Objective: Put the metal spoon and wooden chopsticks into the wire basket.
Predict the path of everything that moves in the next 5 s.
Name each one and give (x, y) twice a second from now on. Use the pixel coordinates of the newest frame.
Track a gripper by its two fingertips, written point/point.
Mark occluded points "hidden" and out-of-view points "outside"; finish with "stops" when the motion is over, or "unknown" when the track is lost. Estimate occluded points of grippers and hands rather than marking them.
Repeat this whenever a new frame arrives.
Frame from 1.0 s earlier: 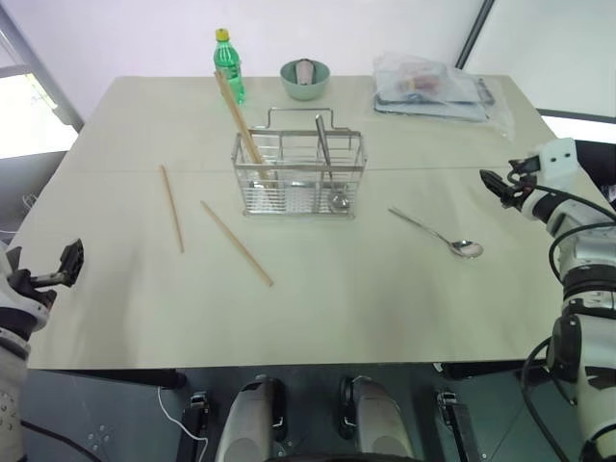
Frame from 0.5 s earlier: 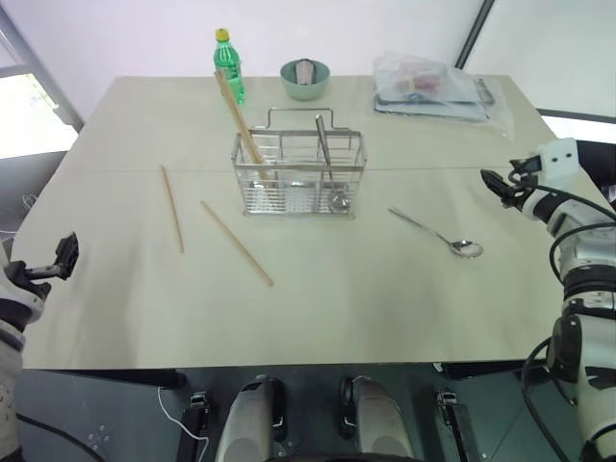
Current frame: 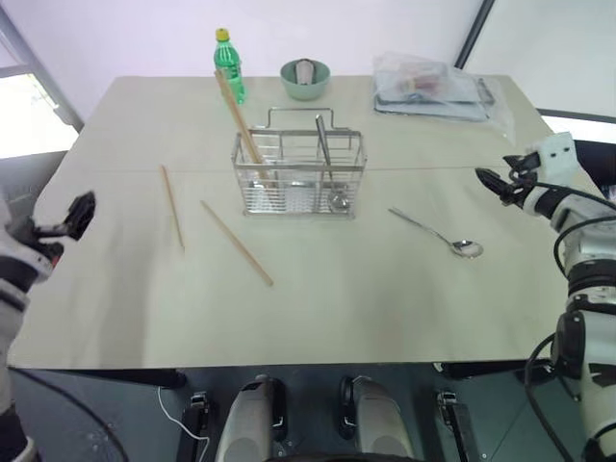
metal spoon: (439, 234) (439, 234) (439, 234) (438, 233) (447, 58) (357, 75) (325, 108) (330, 155) (333, 165) stops
left gripper: (27, 212)/(92, 192) (171, 179)/(212, 202) (289, 192)/(313, 235) (287, 185)/(312, 227) (261, 134)/(295, 171) (254, 121)/(289, 157) (224, 110)/(264, 139) (148, 88)/(196, 95) (117, 119)/(168, 121) (154, 171)/(189, 177) (173, 190)/(189, 192)
right gripper: (475, 168)/(502, 157) (447, 196)/(465, 180) (417, 240)/(425, 221) (420, 230)/(423, 225) (440, 44)/(443, 39) (350, 65)/(354, 62) (337, 83)/(344, 76) (387, 69)/(401, 55) (404, 124)/(409, 93) (393, 192)/(396, 152) (398, 186)/(406, 152)

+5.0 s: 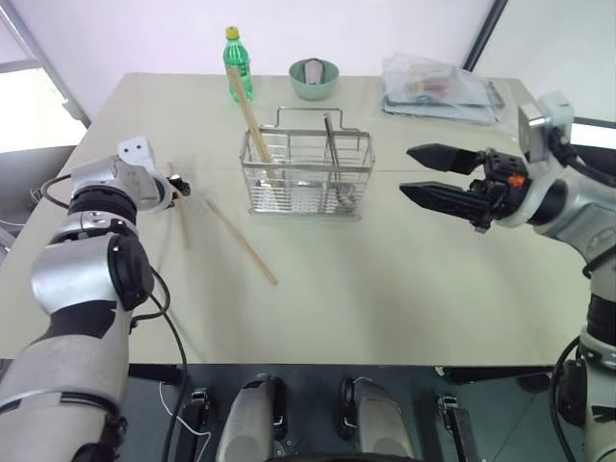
wooden chopstick: (179, 205) (160, 126) (179, 0) (259, 40) (268, 88) (282, 110) stops
wooden chopstick: (242, 242) (243, 240) (244, 240) (242, 240) (244, 240) (244, 240) (244, 240) (244, 240) (241, 241) (235, 236) (254, 193)
left gripper: (173, 190)/(189, 192) (152, 113)/(165, 116) outside (252, 16)/(259, 14) (254, 67)/(268, 65) (206, 59)/(253, 56) (145, 97)/(194, 103) (199, 191)/(233, 188) (215, 208)/(238, 203) (215, 193)/(226, 191) (231, 126)/(256, 124)
right gripper: (398, 186)/(406, 152) (402, 182)/(412, 148) (404, 179)/(415, 148) (417, 172)/(431, 145) (418, 167)/(434, 141) (413, 164)/(429, 140) (409, 167)/(424, 143) (402, 175)/(417, 149) (408, 178)/(424, 151) (410, 179)/(426, 153) (413, 176)/(431, 150)

